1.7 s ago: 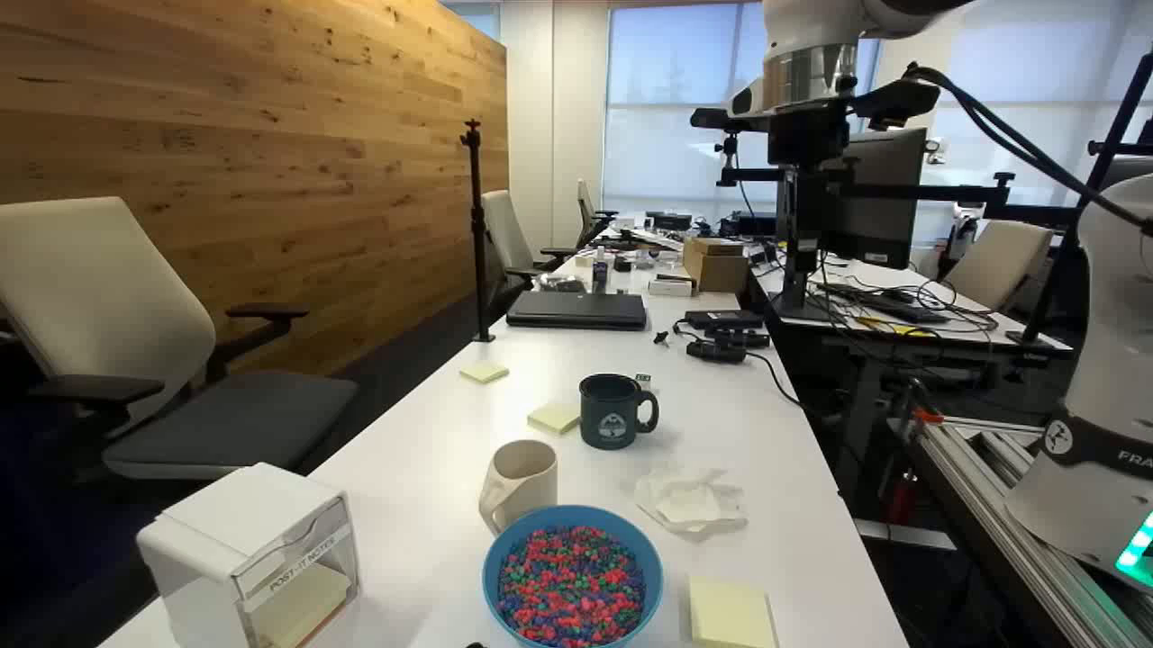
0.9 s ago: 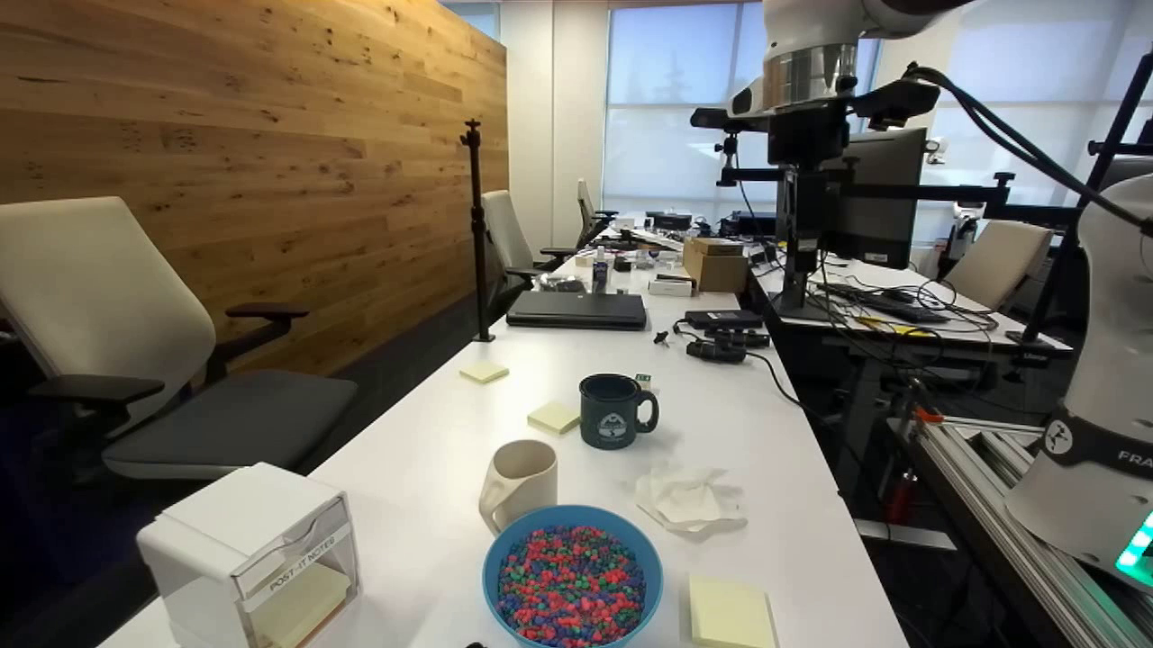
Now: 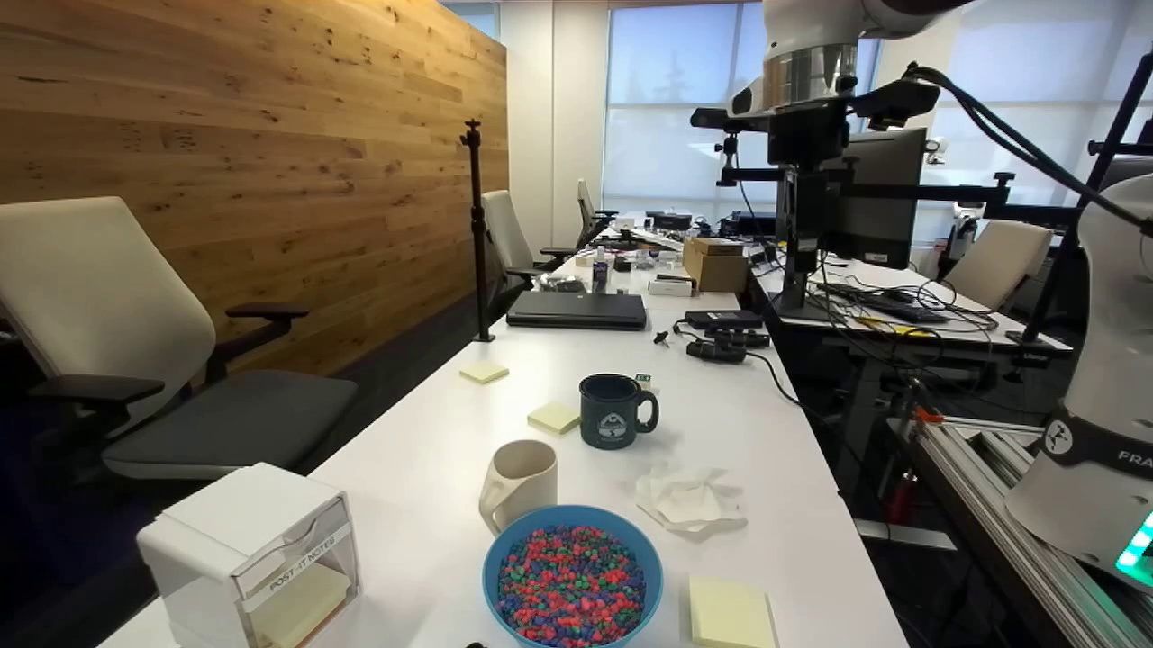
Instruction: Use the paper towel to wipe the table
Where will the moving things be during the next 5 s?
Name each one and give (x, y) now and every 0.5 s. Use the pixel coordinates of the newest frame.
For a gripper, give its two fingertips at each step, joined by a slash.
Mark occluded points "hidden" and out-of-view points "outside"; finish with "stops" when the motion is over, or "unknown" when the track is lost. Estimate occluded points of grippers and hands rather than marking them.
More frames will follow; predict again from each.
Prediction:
gripper: (795, 256)/(802, 271) (795, 256)/(802, 271) (795, 256)/(802, 271) (795, 256)/(802, 271) (795, 256)/(801, 271) (774, 246)/(774, 264) (774, 255)/(768, 280) (804, 306)/(799, 330) (796, 318)/(776, 340) (790, 315)/(761, 335) (758, 328)/(728, 345)

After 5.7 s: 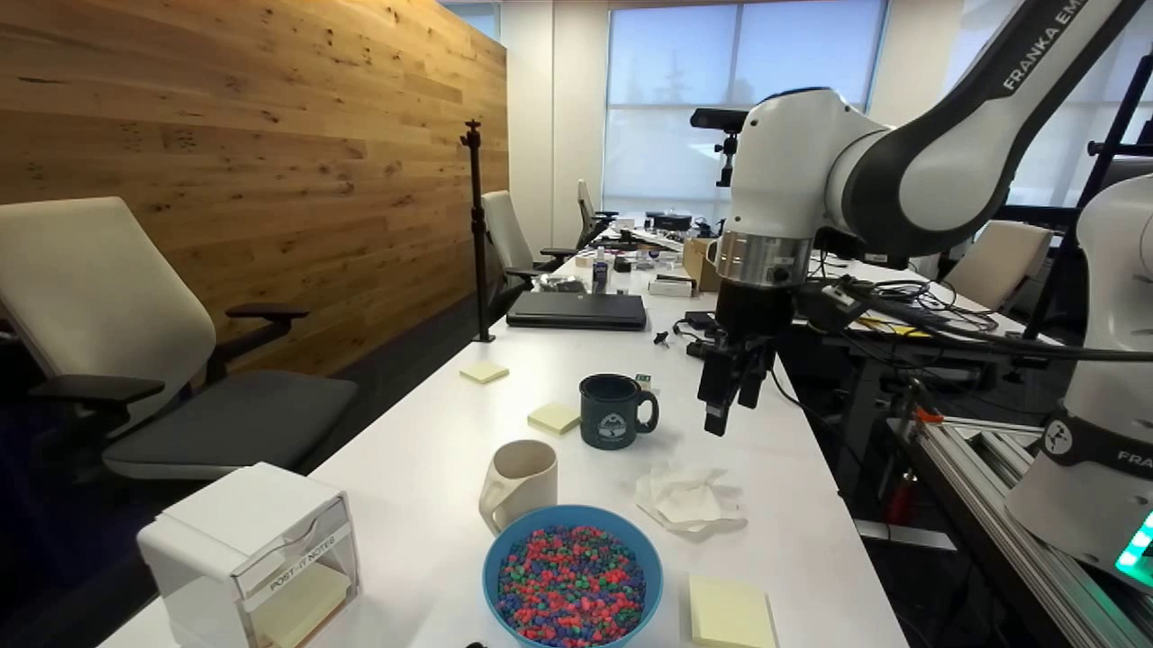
white paper towel: (692, 500) (692, 500) (692, 500) (692, 500) (689, 499) (684, 500) (669, 502) (663, 498) (658, 513) (654, 537) (650, 561)
gripper: (744, 406)/(714, 430) (733, 438)/(697, 459) (732, 446)/(695, 467) (722, 471)/(686, 495) (705, 472)/(669, 495) (700, 478)/(663, 502) (688, 490)/(663, 506) (671, 496)/(666, 499) (670, 490)/(668, 491) (674, 478)/(672, 479) (649, 551)/(648, 553)

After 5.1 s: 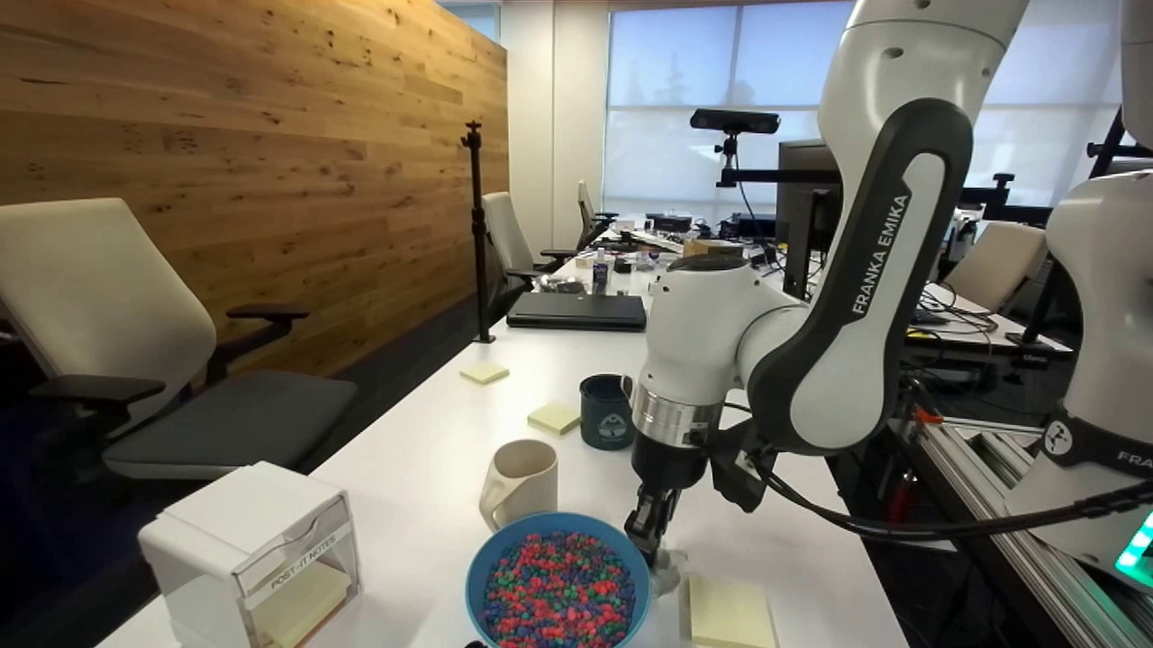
white paper towel: (649, 567) (648, 517) (646, 509) (644, 532) (646, 508) (649, 532) (650, 545) (648, 527) (647, 501) (650, 499) (658, 499)
gripper: (646, 558)/(645, 561) (652, 502)/(650, 503) (651, 506)/(649, 508) (645, 530)/(643, 532) (655, 493)/(654, 494) (654, 501)/(653, 502) (651, 547)/(650, 549) (650, 522)/(649, 523) (652, 496)/(651, 497) (656, 493)/(649, 498) (680, 494)/(655, 516)

